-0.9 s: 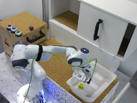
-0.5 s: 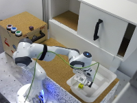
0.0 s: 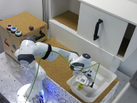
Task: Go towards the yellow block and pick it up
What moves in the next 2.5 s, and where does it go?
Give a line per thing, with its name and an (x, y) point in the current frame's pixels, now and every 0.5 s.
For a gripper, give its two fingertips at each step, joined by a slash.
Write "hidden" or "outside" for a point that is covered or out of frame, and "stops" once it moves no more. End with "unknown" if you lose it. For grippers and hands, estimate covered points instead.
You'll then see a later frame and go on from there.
yellow block: (80, 86) (80, 86) (81, 86) (82, 84) (81, 76) (79, 64)
gripper: (87, 83)/(79, 80) (87, 85)/(79, 81) (86, 84)/(80, 81) (84, 84)/(81, 83) (85, 74)/(82, 73) (77, 59)/(74, 58)

